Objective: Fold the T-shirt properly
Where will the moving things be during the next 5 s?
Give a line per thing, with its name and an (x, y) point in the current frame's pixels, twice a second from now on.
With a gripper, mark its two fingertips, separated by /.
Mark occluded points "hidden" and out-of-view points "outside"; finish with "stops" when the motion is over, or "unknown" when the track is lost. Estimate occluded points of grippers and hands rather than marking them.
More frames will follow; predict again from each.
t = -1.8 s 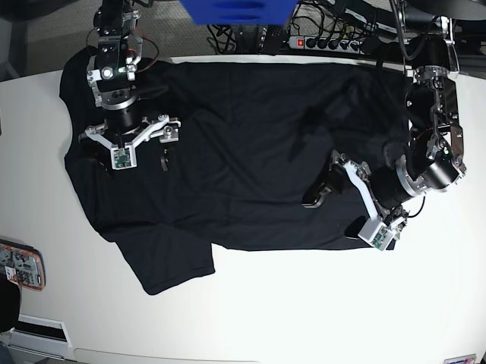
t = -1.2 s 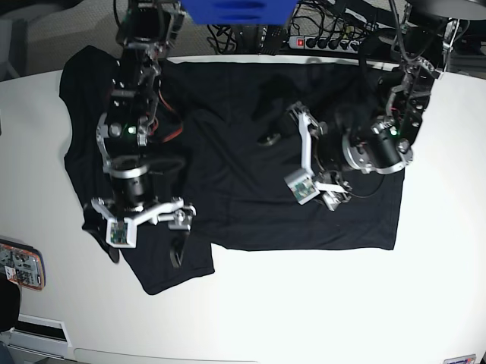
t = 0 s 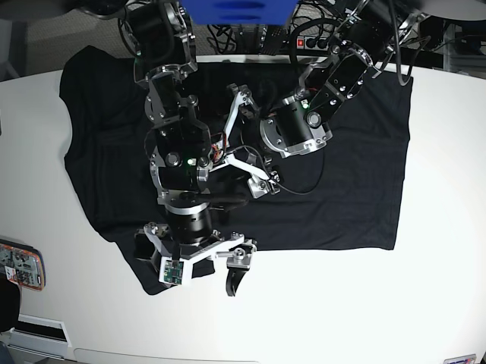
robot's left gripper: (221, 180)/(200, 132) (217, 179)/(194, 129) (214, 175)/(198, 142) (280, 196)/(261, 167) (277, 189)/(258, 160) (275, 187)/(255, 160) (237, 179)/(221, 152) (229, 180)/(213, 154) (310, 220)/(286, 199) (383, 243)/(356, 226) (422, 246)/(394, 231)
robot's right gripper: (226, 278)/(172, 268) (226, 279)/(172, 269) (227, 280)/(172, 269) (205, 288)/(153, 272) (192, 286)/(140, 270) (213, 278)/(158, 272) (206, 268)/(151, 264) (220, 267)/(165, 263) (207, 275)/(153, 268) (158, 283)/(104, 278) (108, 280)/(102, 279)

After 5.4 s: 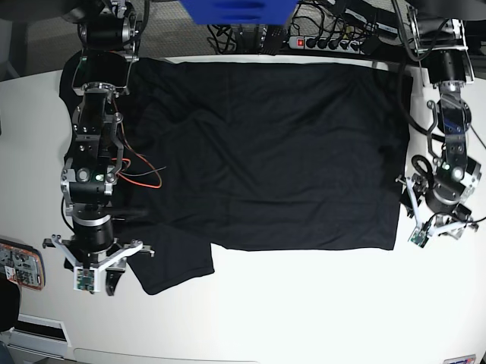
robot's left gripper: (441, 244)/(416, 231) (426, 272)/(401, 263) (424, 243)/(402, 242) (400, 237)/(378, 237) (388, 236)/(387, 236) (384, 233)/(383, 233) (382, 227)/(380, 227) (382, 226)/(380, 225) (378, 224)/(376, 223) (387, 223)/(386, 223) (386, 221)/(385, 221)
robot's right gripper: (103, 278)/(89, 275) (145, 224)/(129, 225) (150, 218)/(135, 219) (150, 216)/(135, 217) (150, 215)/(135, 216) (142, 260)/(126, 260) (165, 250)/(138, 260) (142, 244)/(118, 245) (153, 250)/(129, 247) (154, 250)/(132, 247) (142, 252)/(142, 252)

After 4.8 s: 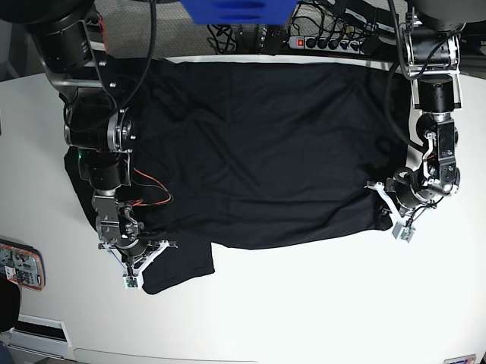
black T-shirt: (229, 158) (227, 163) (227, 169) (228, 167) (224, 156) (219, 147) (216, 138) stops
robot's left gripper: (386, 222)/(385, 221) (388, 225)/(386, 224) (400, 251)/(398, 250) (402, 237)/(400, 237) (394, 203)/(392, 202) (381, 178)/(379, 178) (383, 163)/(381, 163) (405, 167)/(403, 166) (390, 139)/(388, 139) (391, 132)/(389, 132) (399, 131)/(388, 127)
robot's right gripper: (145, 249)/(144, 248) (133, 260)/(133, 260) (129, 255)/(129, 255) (110, 261)/(109, 261) (93, 229)/(93, 229) (82, 215)/(82, 215) (73, 206)/(72, 206) (75, 187)/(75, 187) (86, 154)/(86, 154) (87, 145)/(87, 145) (90, 138)/(85, 138)

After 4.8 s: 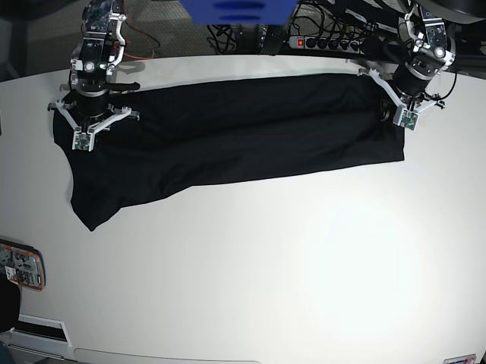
black T-shirt: (215, 135) (215, 135) (215, 135) (222, 149) (227, 152) stops
robot's left gripper: (395, 130)/(391, 129) (418, 131)/(399, 125) (366, 144)/(348, 138) (370, 170)/(354, 166) (382, 181)/(366, 175) (413, 212)/(379, 200) (453, 190)/(425, 190) (443, 163)/(419, 164) (421, 168)/(397, 169) (426, 168)/(402, 169) (445, 174)/(419, 173)
robot's right gripper: (90, 137)/(86, 136) (92, 141)/(81, 139) (94, 139)/(82, 136) (91, 162)/(79, 159) (114, 156)/(102, 155) (132, 163)/(110, 162) (225, 156)/(207, 164) (253, 148)/(238, 158) stops

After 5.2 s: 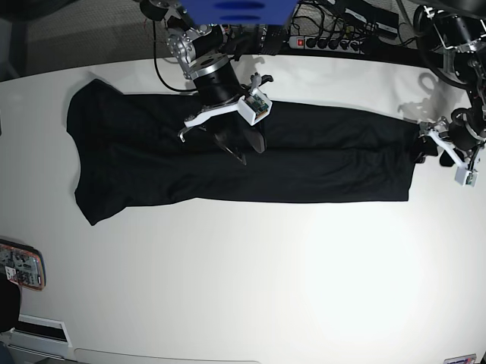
black T-shirt: (230, 152) (230, 152) (230, 152) (230, 154) (234, 156) (254, 156) (259, 155) (251, 156) (232, 155) (212, 153) (212, 152)
robot's left gripper: (449, 170)/(424, 170) (429, 166)/(405, 168) (404, 169)/(381, 169) (386, 173)/(383, 173) (398, 191)/(396, 191) (418, 186)/(415, 186) (417, 186)/(415, 187) (400, 198)/(397, 198) (314, 203)/(311, 202) (263, 187)/(260, 186) (254, 195)/(218, 172)
robot's right gripper: (252, 146)/(237, 156) (252, 145)/(237, 156) (252, 145)/(237, 155) (252, 145)/(237, 155) (246, 150)/(230, 159) (171, 220)/(151, 222) (86, 249)/(69, 244) (43, 248)/(28, 241) (49, 244)/(34, 237) (54, 227)/(39, 221) (56, 226)/(41, 221)

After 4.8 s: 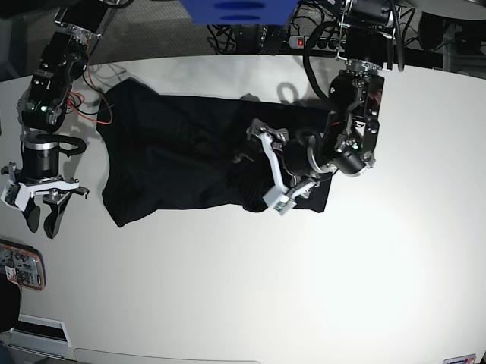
robot's left gripper: (264, 192)/(228, 172) (224, 193)/(188, 168) (205, 195)/(171, 165) (275, 229)/(237, 189) (364, 224)/(315, 202) (433, 213)/(381, 202) (440, 209)/(389, 199) stops
robot's right gripper: (55, 226)/(40, 221) (56, 227)/(41, 221) (59, 223)/(44, 218) (69, 204)/(55, 199) (100, 193)/(61, 199) (84, 180)/(49, 173) (104, 160)/(73, 149) (136, 153)/(104, 144) (151, 155)/(119, 146) (167, 156)/(134, 150) (155, 150)/(151, 149)

